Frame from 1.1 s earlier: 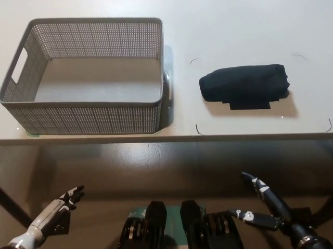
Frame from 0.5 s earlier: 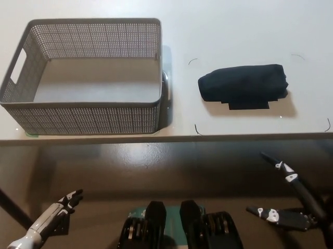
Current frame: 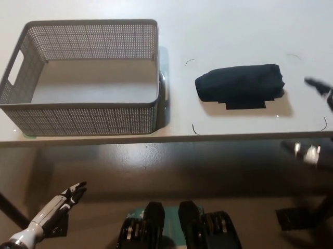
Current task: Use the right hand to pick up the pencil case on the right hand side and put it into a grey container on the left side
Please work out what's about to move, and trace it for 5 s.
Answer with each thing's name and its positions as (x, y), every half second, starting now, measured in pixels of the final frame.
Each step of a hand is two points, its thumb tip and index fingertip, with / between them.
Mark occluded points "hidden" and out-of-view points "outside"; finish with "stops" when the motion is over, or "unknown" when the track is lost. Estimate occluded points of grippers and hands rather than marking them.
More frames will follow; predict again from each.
black pencil case: (243, 83) (243, 83) (243, 83) (243, 83) (243, 83) (243, 83) (243, 83) (243, 83) (243, 83) (244, 82) (246, 62)
left robot hand: (83, 192)/(86, 183) (83, 195)/(86, 185) (84, 198)/(86, 188) (85, 198)/(87, 188) (86, 197)/(89, 186) (86, 197)/(90, 186) (88, 192)/(91, 180) (89, 185)/(93, 173) (90, 181)/(94, 168) (90, 178)/(94, 165) (91, 177)/(94, 164)
right robot hand: (281, 144)/(305, 79) (262, 74)/(278, 15) (241, 63)/(251, 9) (225, 58)/(233, 10) (229, 71)/(231, 33) (230, 93)/(235, 56) (228, 102)/(233, 64) (225, 104)/(231, 68) (226, 102)/(233, 67) (231, 99)/(238, 64) (233, 72)/(240, 38)

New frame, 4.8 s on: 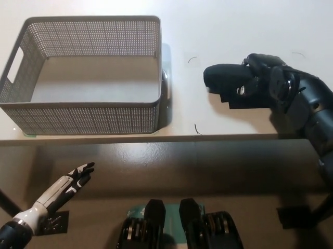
black pencil case: (248, 80) (239, 36) (211, 0) (128, 21) (115, 68) (112, 79) stops
left robot hand: (91, 176)/(94, 163) (91, 178)/(94, 165) (91, 182)/(95, 169) (97, 188)/(100, 174) (104, 186)/(108, 172) (109, 186)/(113, 171) (109, 189)/(113, 174) (108, 195)/(112, 180) (108, 198)/(111, 184) (106, 202)/(110, 189) (101, 201)/(104, 190)
right robot hand: (234, 93)/(243, 64) (232, 51)/(237, 13) outside (114, 8)/(112, 0) (92, 29)/(95, 13) (91, 22)/(99, 3) (124, 40)/(139, 0) (185, 76)/(204, 24) (236, 109)/(262, 56) (260, 165)/(286, 114) (260, 205)/(284, 174)

